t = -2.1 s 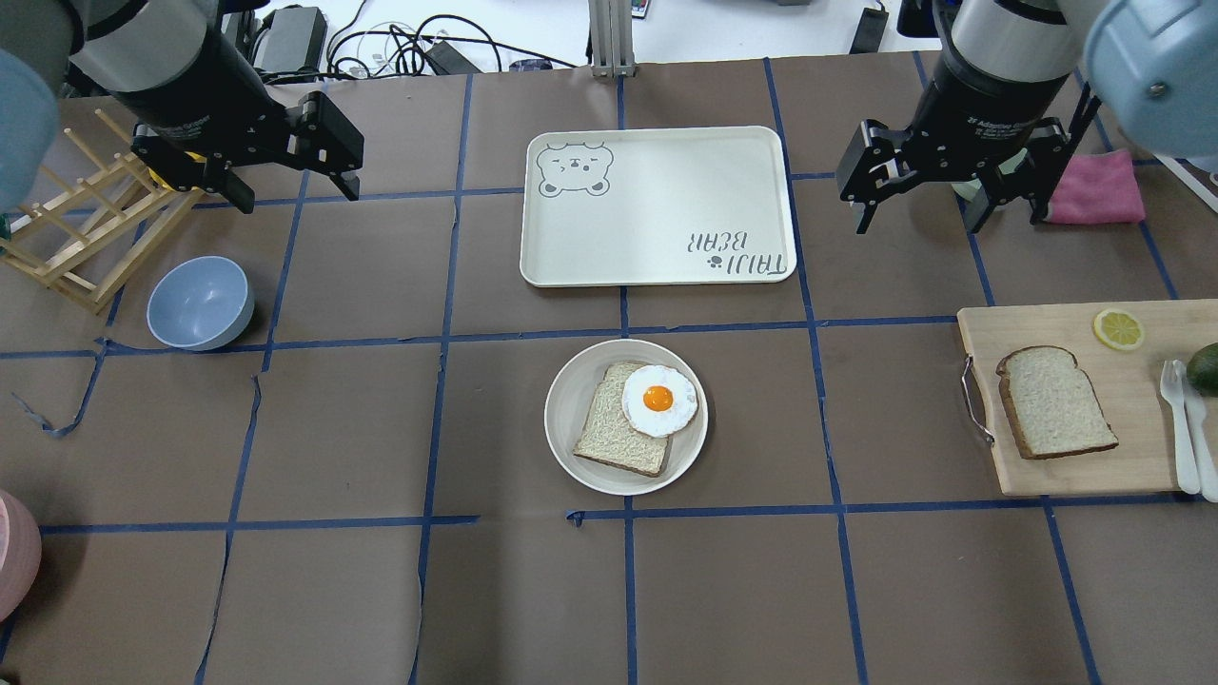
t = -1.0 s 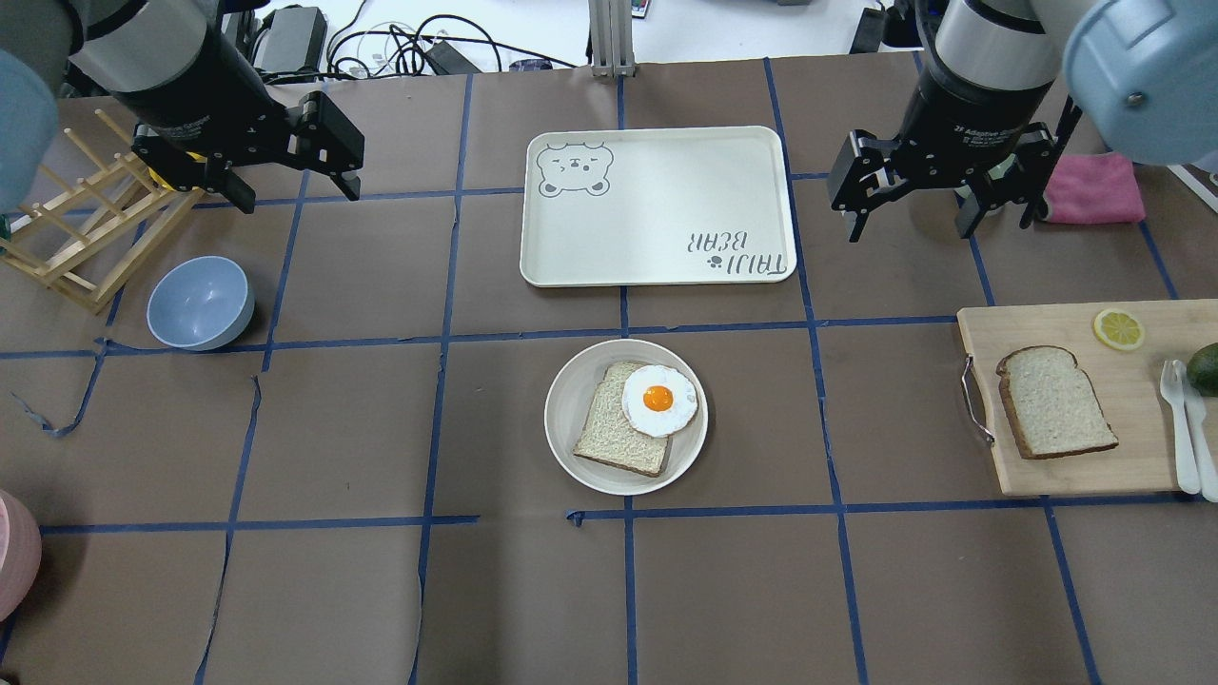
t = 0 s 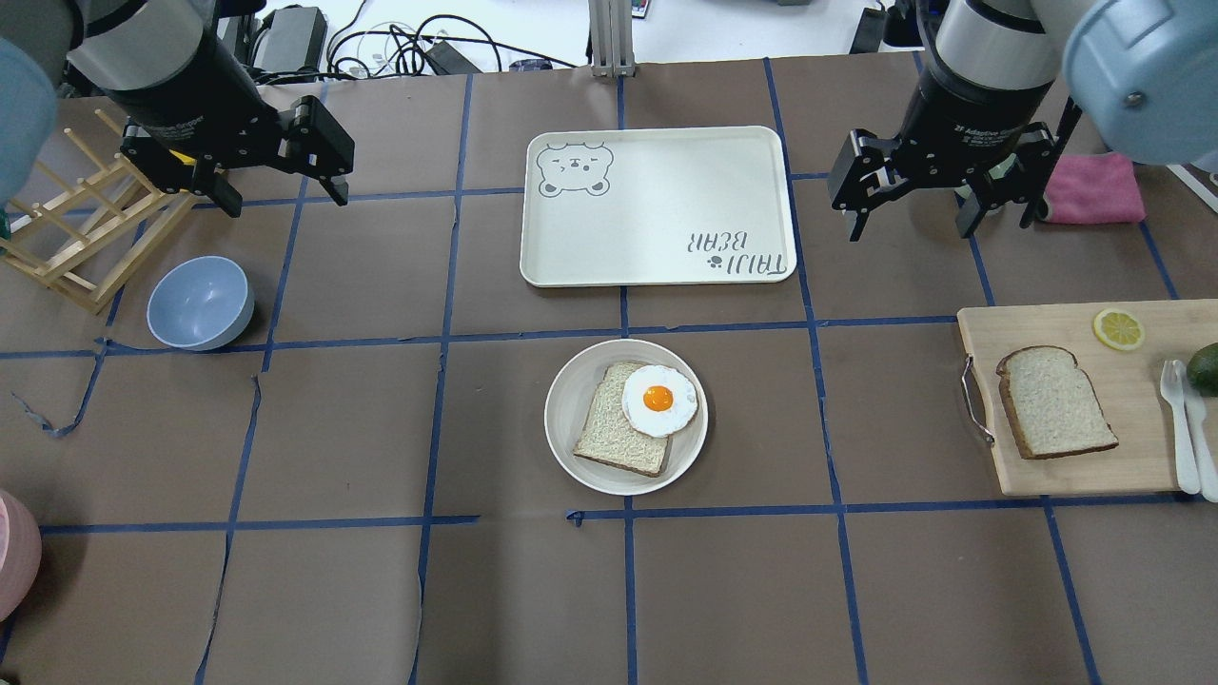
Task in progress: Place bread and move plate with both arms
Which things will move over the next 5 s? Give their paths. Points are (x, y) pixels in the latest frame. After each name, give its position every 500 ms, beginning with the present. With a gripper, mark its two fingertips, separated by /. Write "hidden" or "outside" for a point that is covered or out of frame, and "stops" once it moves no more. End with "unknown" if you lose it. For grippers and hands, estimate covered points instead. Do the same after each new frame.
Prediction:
robot's right gripper: (856, 232)/(958, 230) (859, 232)/(960, 230) (862, 233)/(963, 232) (870, 232)/(971, 230) (955, 242)/(1055, 249) (967, 268)/(1054, 281) (992, 305)/(1064, 320) (996, 326)/(1060, 341) (998, 345)/(1061, 358) (993, 358)/(1052, 371) (1007, 364)/(1038, 372)

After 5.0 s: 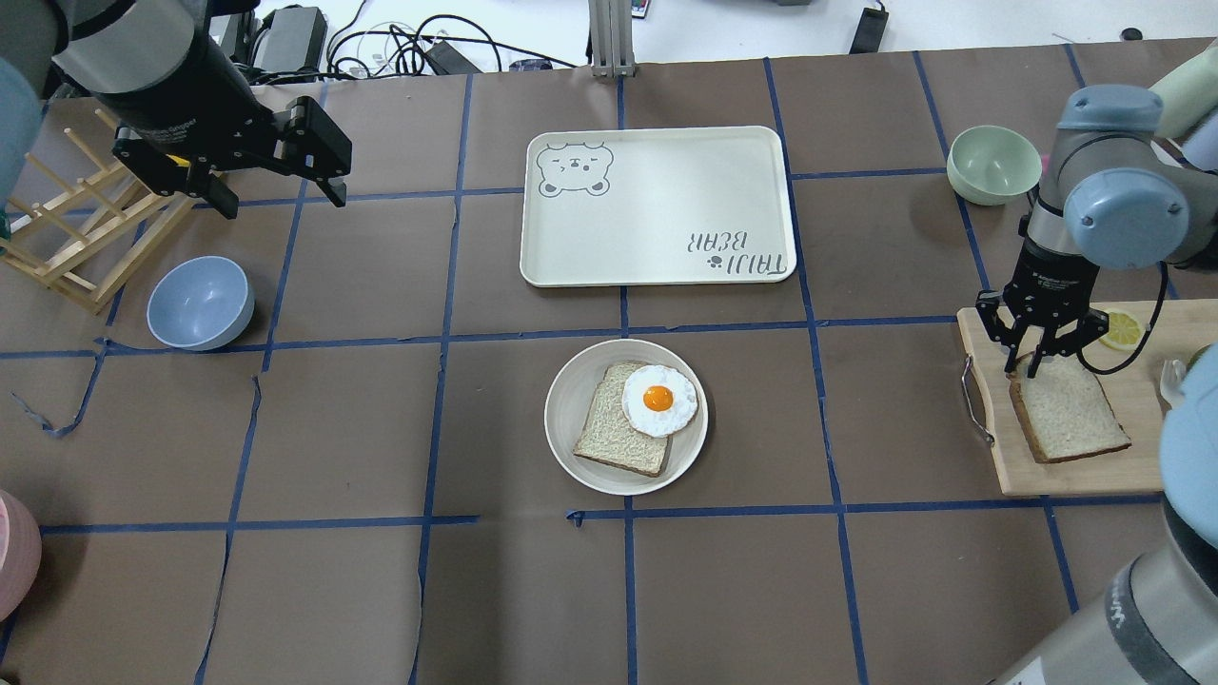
bread slice with dark crust: (1068, 407) (1075, 405) (1072, 387) (1053, 360) (979, 314) (809, 328) (697, 360) (640, 391) (631, 407) (634, 411) (626, 403)
robot's right gripper: (1006, 364)/(1039, 372) (1026, 366)/(1029, 367) (1038, 356)/(1041, 357) (1052, 314)/(1055, 315) (969, 260)/(972, 261) (792, 270)/(794, 272) (665, 301)/(667, 302) (626, 331)/(628, 333) (629, 351)/(631, 352) (633, 353)/(635, 355) (620, 321)/(646, 350)

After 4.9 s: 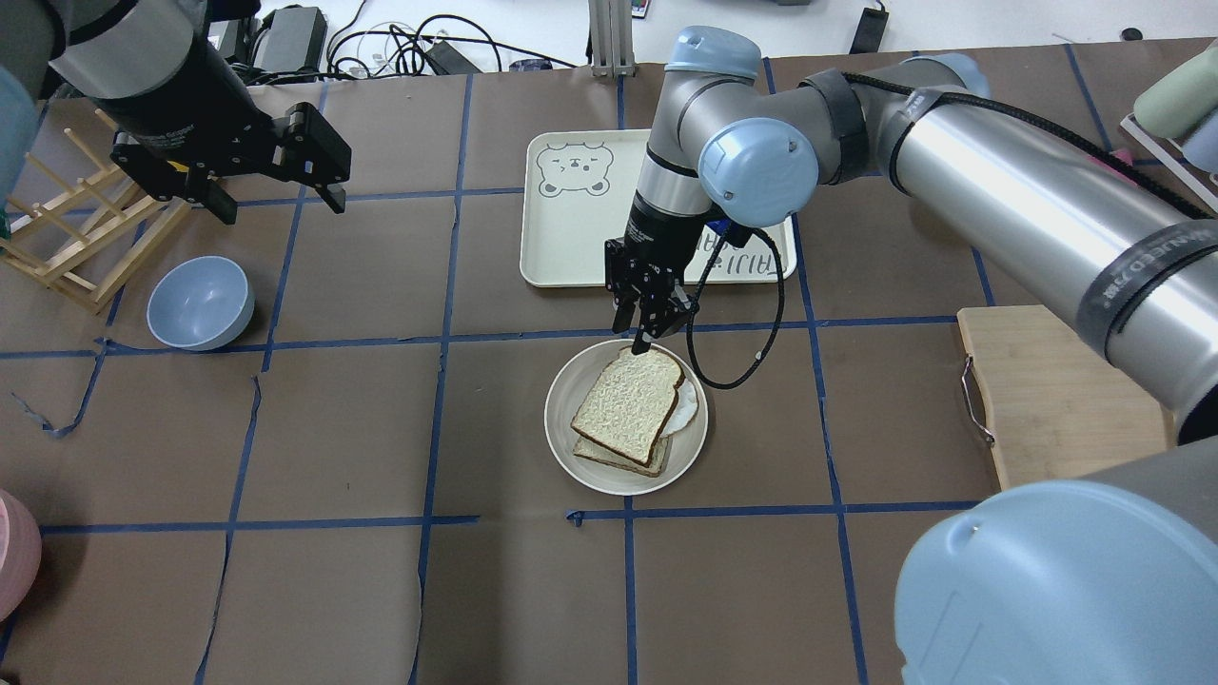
robot's left gripper: (238, 216)/(338, 204) (238, 216)/(338, 205) (238, 217)/(338, 205) (238, 218)/(338, 206) (239, 219)/(338, 208) (262, 234)/(356, 222) (373, 308)/(457, 302) (467, 418)/(541, 401) (493, 448)/(558, 425) (511, 446)/(567, 423) (535, 441)/(553, 433)
robot's right gripper: (625, 332)/(640, 349) (643, 286)/(685, 326) (723, 214)/(797, 252) (779, 214)/(871, 226) (845, 212)/(943, 209) stops

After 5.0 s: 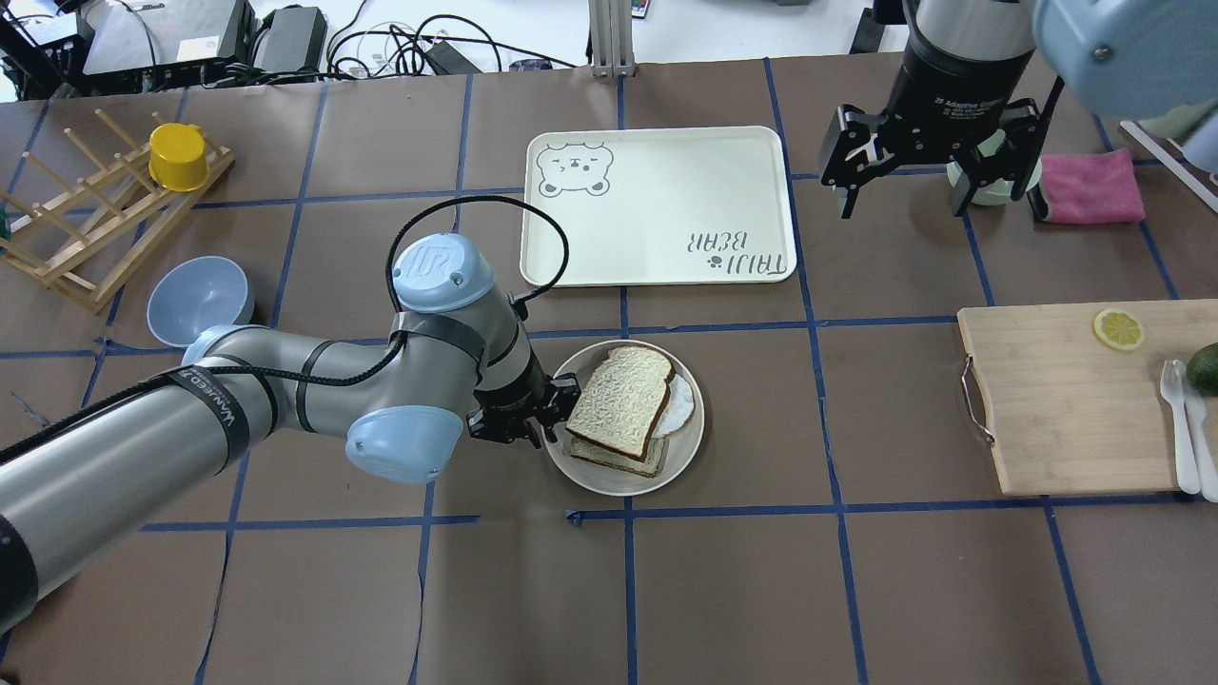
bread slice with dark crust: (620, 401) (612, 393) (611, 376) (613, 335) (614, 268) (615, 199) (627, 175) stops
round white plate: (622, 417) (617, 413) (615, 397) (615, 354) (618, 288) (622, 220) (635, 192) stops
pale bread slice: (622, 421) (617, 417) (615, 401) (615, 358) (618, 292) (622, 224) (635, 194) stops
fried egg: (657, 400) (650, 394) (647, 378) (645, 337) (648, 270) (651, 201) (659, 175) stops
robot's left gripper: (534, 441)/(553, 433) (542, 438)/(545, 436) (540, 419)/(544, 418) (543, 378)/(546, 376) (544, 333)/(547, 332) (553, 251)/(556, 249) (570, 221)/(572, 220) (574, 222)/(576, 221) (573, 226)/(577, 223) (550, 221)/(587, 197) (513, 212)/(574, 179)

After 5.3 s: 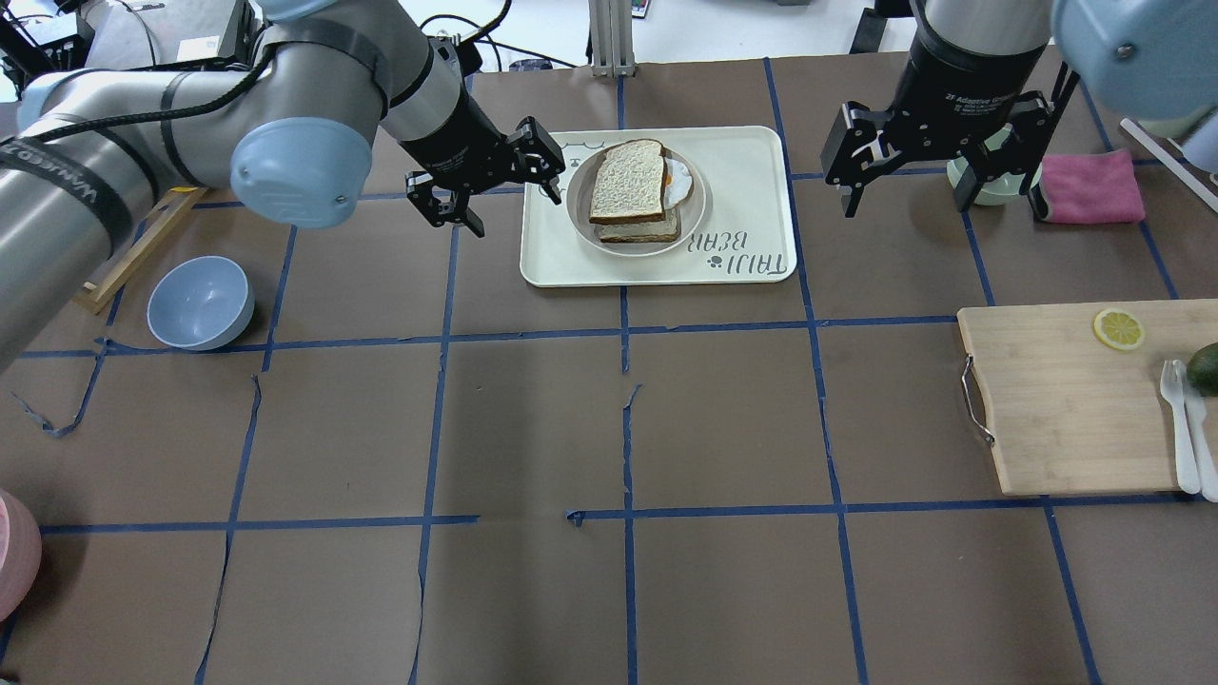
robot's left gripper: (485, 228)/(554, 197) (412, 270)/(497, 249) (361, 238)/(452, 226) (336, 210)/(431, 208) (314, 198)/(411, 199) stops

